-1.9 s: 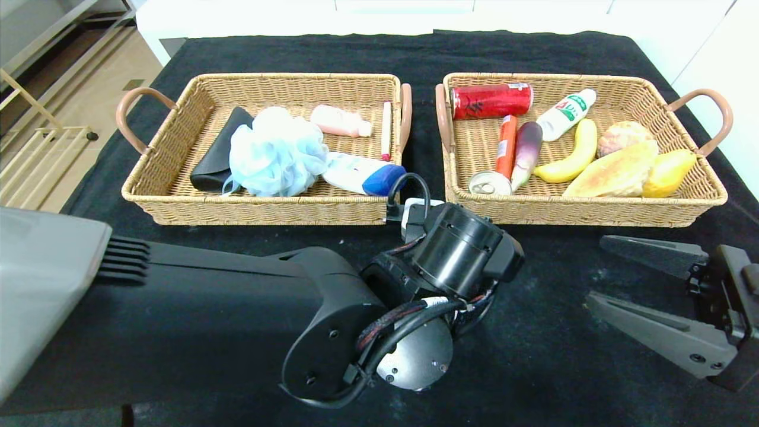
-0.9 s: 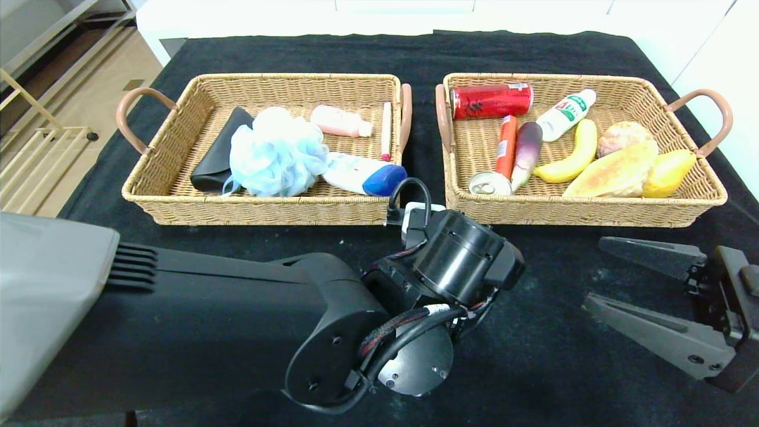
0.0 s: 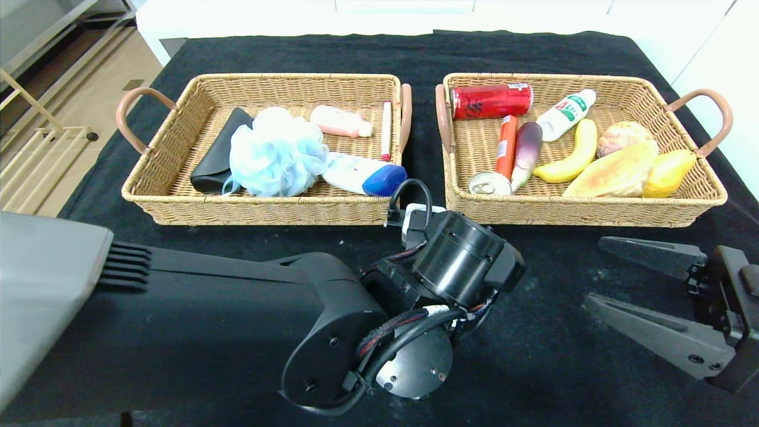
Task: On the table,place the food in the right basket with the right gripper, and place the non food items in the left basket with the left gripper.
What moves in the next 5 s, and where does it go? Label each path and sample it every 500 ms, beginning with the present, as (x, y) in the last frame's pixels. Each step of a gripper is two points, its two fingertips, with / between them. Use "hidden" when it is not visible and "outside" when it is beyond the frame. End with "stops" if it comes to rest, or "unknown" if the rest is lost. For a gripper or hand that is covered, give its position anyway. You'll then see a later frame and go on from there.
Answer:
white tube with yellow end: hidden hidden hidden (333, 197) (334, 178) (335, 150) (335, 122) (331, 118) (324, 121) (318, 136) (316, 142)
left gripper: (417, 307)/(434, 313) (404, 289)/(420, 295) (377, 261)/(394, 267) (338, 215)/(355, 219) (325, 181)/(342, 185) (326, 154)/(342, 158) (327, 127)/(343, 131) (323, 122)/(338, 126) (316, 126)/(331, 130) (302, 124)/(339, 133) (295, 121)/(344, 134)

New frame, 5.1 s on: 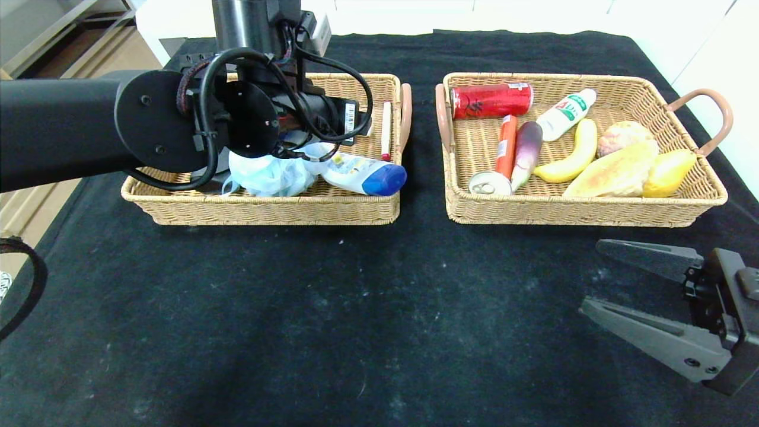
left gripper: (294, 121)/(344, 134) (299, 119)/(344, 135) (314, 125)/(346, 145) (266, 175)/(291, 180) outside outside outside outside outside outside outside
right gripper: (579, 305)/(595, 246) (579, 305)/(595, 246) (582, 303)/(598, 245) (593, 300)/(611, 244) outside outside outside outside outside outside outside

